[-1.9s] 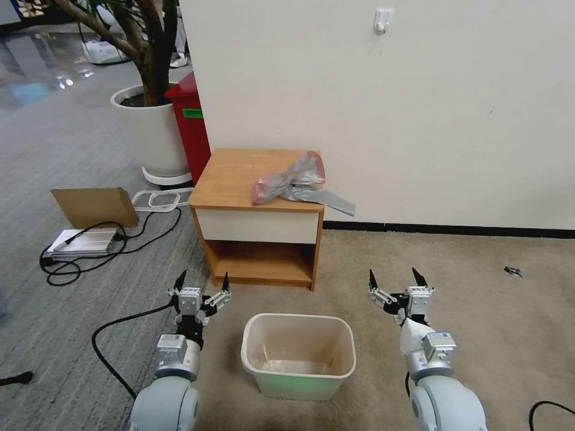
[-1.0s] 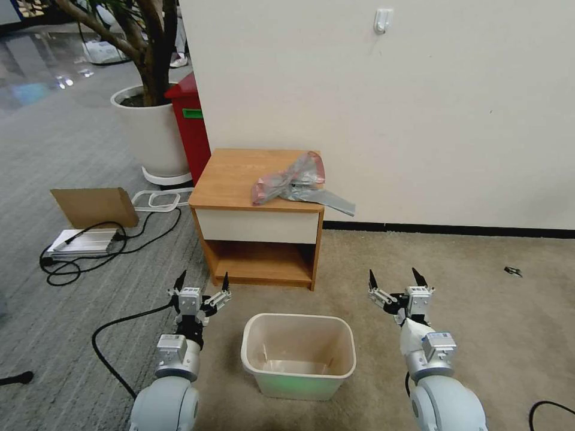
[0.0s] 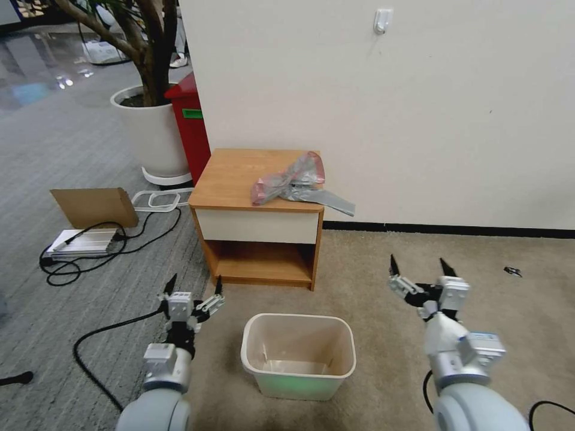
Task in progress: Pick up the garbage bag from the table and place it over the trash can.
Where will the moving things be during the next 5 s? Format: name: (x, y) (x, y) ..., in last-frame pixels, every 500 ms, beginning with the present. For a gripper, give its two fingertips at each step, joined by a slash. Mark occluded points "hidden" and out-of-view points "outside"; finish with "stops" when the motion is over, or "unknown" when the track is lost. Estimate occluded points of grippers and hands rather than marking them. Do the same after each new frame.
gray garbage bag with pink edge: (296, 184) (296, 184) (296, 184) (296, 184) (296, 184) (296, 184) (291, 199) (265, 271) (253, 325) (255, 341) (250, 346)
robot's left gripper: (175, 275)/(219, 276) (136, 286)/(192, 285) (122, 304)/(179, 302) (114, 305)/(172, 303) (107, 307)/(167, 304) (107, 311)/(166, 307) (111, 313)/(169, 309) (117, 309)/(175, 305) (121, 298)/(178, 295) (122, 292)/(179, 290) (127, 286)/(184, 284)
robot's right gripper: (444, 259)/(395, 255) (443, 268)/(394, 261) (407, 265)/(375, 249) (367, 247)/(360, 219) (348, 226)/(346, 198) (340, 212)/(339, 197) (343, 200)/(343, 200) (338, 207)/(338, 207) (306, 298)/(305, 298) (322, 321)/(317, 317) (358, 329)/(334, 309)

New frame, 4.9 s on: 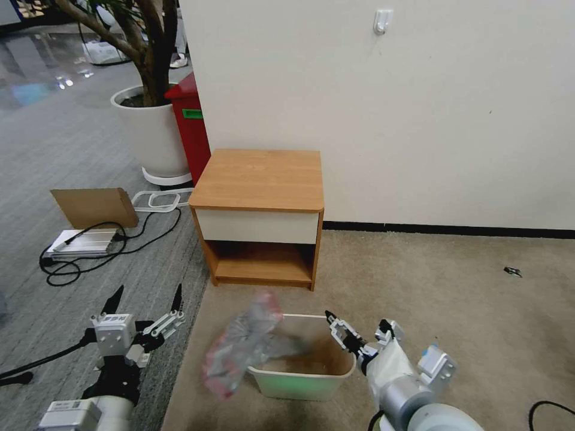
gray garbage bag with pink edge: (248, 345) (257, 348) (258, 348) (260, 348) (264, 348) (266, 347) (264, 344) (263, 341) (262, 338) (260, 335) (263, 332)
cream plastic trash can: (298, 356) (298, 356) (298, 356) (298, 356) (298, 356) (297, 353) (295, 347) (292, 343) (290, 340) (289, 337) (288, 334)
robot's left gripper: (124, 287)/(181, 284) (154, 287)/(206, 292) (200, 302)/(240, 309) (224, 314)/(252, 320) (236, 325)/(260, 330) (239, 329)/(258, 333) (246, 331)/(253, 333) (241, 308)/(244, 308) (240, 302)/(243, 302) stops
robot's right gripper: (346, 330)/(327, 314) (378, 322)/(348, 296) (395, 324)/(363, 299) (402, 326)/(368, 301) (402, 328)/(369, 303) (403, 328)/(370, 302) (402, 326)/(369, 300) (337, 322)/(300, 316) (303, 321)/(271, 310) (286, 321)/(267, 311) (277, 316)/(274, 314)

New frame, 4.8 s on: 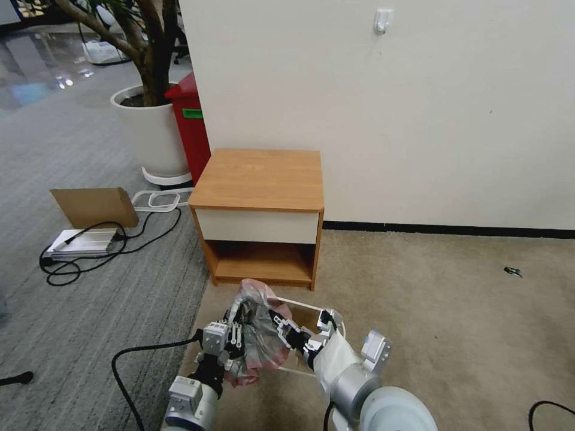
gray garbage bag with pink edge: (260, 333) (268, 330) (276, 327) (280, 323) (278, 317) (276, 312) (275, 307) (276, 303) (277, 300) (277, 298) (277, 292)
cream plastic trash can: (287, 335) (288, 333) (289, 331) (287, 328) (283, 321) (280, 315) (278, 310) (278, 306) (281, 303) (281, 300) (278, 296)
robot's left gripper: (239, 301)/(242, 302) (237, 303)/(240, 303) (236, 304)/(239, 304) (240, 303)/(243, 303) (235, 301)/(238, 301) (229, 300)/(232, 300) (225, 291)/(228, 291) stops
robot's right gripper: (279, 318)/(271, 313) (285, 309)/(284, 309) (317, 282)/(317, 282) (342, 267)/(341, 267) (355, 270)/(347, 267) (324, 306)/(298, 299) (314, 325)/(278, 321) (306, 320)/(273, 312) (289, 310)/(264, 301) (280, 304)/(271, 301) (292, 300)/(292, 300)

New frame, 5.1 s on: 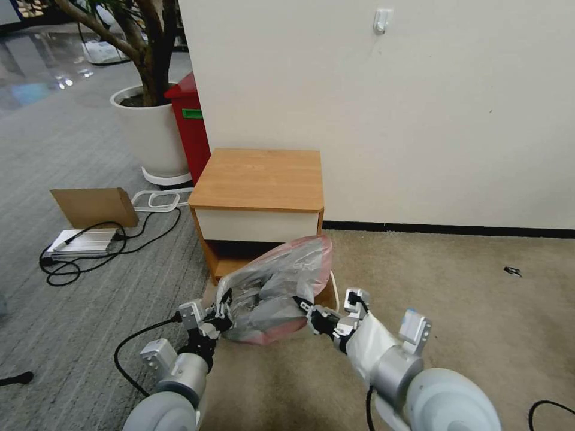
gray garbage bag with pink edge: (277, 291) (273, 283) (268, 281) (264, 284) (267, 283) (271, 282) (273, 281) (273, 280) (277, 282) (279, 285) (279, 288)
cream plastic trash can: (277, 295) (270, 289) (263, 287) (259, 289) (262, 289) (268, 291) (270, 291) (271, 291) (277, 295) stops
robot's left gripper: (228, 289)/(230, 289) (218, 280)/(220, 279) (214, 278)/(216, 277) (209, 280)/(211, 279) (215, 282)/(217, 281) (220, 283)/(222, 282) (221, 284)/(223, 283) (223, 284)/(225, 283) (224, 289)/(226, 287) (229, 291)/(231, 289) (227, 286)/(229, 284)
robot's right gripper: (297, 298)/(296, 298) (314, 300)/(314, 300) (322, 301)/(318, 300) (351, 289)/(325, 284) (346, 255)/(315, 244) (338, 259)/(311, 246) (328, 253)/(312, 245) (317, 248)/(316, 247) (323, 239)/(323, 239) (339, 237)/(339, 237) (345, 257)/(345, 257)

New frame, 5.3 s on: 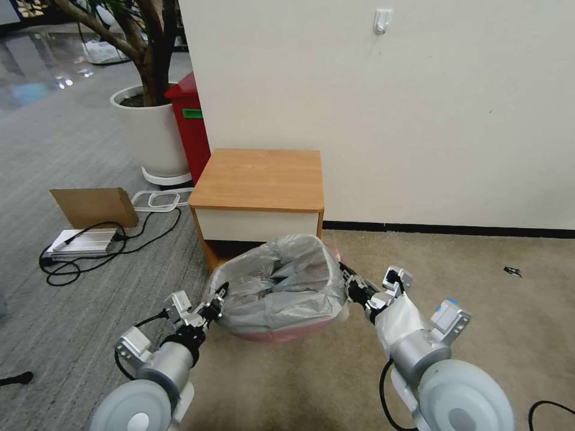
gray garbage bag with pink edge: (279, 289) (279, 286) (274, 279) (270, 279) (261, 295) (258, 304) (261, 301) (266, 300) (272, 296) (276, 292) (280, 291)
cream plastic trash can: (279, 292) (279, 287) (275, 284) (271, 282) (262, 297) (258, 304) (261, 303) (266, 302) (271, 299) (275, 294) (279, 293)
robot's left gripper: (226, 284)/(227, 283) (225, 283)/(227, 282) (221, 278)/(223, 276) (217, 277)/(219, 276) (210, 283)/(212, 282) (209, 280)/(212, 280) (215, 275)/(218, 275) (219, 272)/(221, 273) (227, 271)/(230, 271) (229, 263)/(232, 264) (234, 257)/(237, 258)
robot's right gripper: (340, 265)/(340, 265) (334, 250)/(333, 250) (335, 259)/(335, 259) (338, 258)/(334, 258) (367, 227)/(345, 225) (249, 258)/(237, 270) (236, 292)/(236, 292) (245, 284)/(244, 284) (249, 286)/(248, 286) stops

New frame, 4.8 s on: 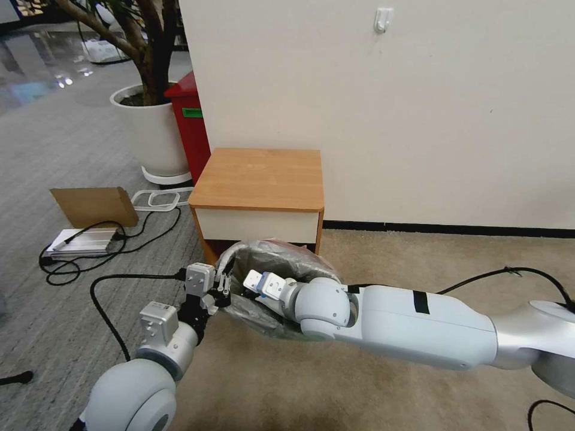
gray garbage bag with pink edge: (279, 290) (281, 294) (278, 291) (276, 290) (279, 297) (296, 319) (309, 344) (311, 351) stops
cream plastic trash can: (278, 292) (280, 295) (277, 292) (275, 292) (278, 302) (296, 325) (307, 348) (310, 354) stops
robot's left gripper: (232, 257)/(235, 257) (235, 257)/(238, 258) (233, 258)/(236, 258) (229, 262)/(231, 262) (229, 277)/(231, 277) (248, 304)/(251, 304) (260, 329)/(262, 329) (262, 334)/(264, 334) (245, 332)/(266, 330) (193, 299)/(237, 301) (143, 299)/(194, 303)
robot's right gripper: (249, 287)/(249, 287) (253, 286)/(253, 286) (251, 285)/(251, 286) (250, 281)/(250, 281) (264, 277)/(263, 277) (346, 243)/(334, 247) (401, 268)/(363, 270) (412, 268)/(368, 270) (412, 267)/(369, 268) (418, 278)/(376, 276) (431, 291)/(387, 287)

